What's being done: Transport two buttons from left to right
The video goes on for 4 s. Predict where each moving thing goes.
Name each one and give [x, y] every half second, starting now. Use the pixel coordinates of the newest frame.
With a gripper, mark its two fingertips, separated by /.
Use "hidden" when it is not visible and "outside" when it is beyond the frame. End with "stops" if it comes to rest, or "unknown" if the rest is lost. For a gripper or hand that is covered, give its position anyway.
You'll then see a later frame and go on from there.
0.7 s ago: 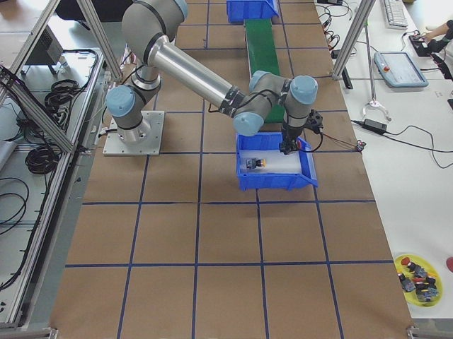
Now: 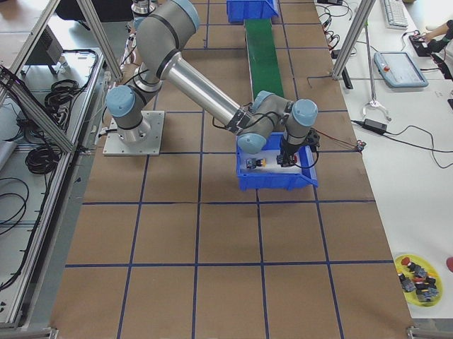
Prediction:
robot's right gripper: [282, 159]/[283, 167] [280, 160]/[282, 168] [284, 154]/[287, 172] [290, 139]/[295, 157] [285, 97]/[288, 114] [255, 51]/[253, 66] [244, 44]/[242, 57] [241, 45]/[239, 59] [240, 43]/[239, 57]

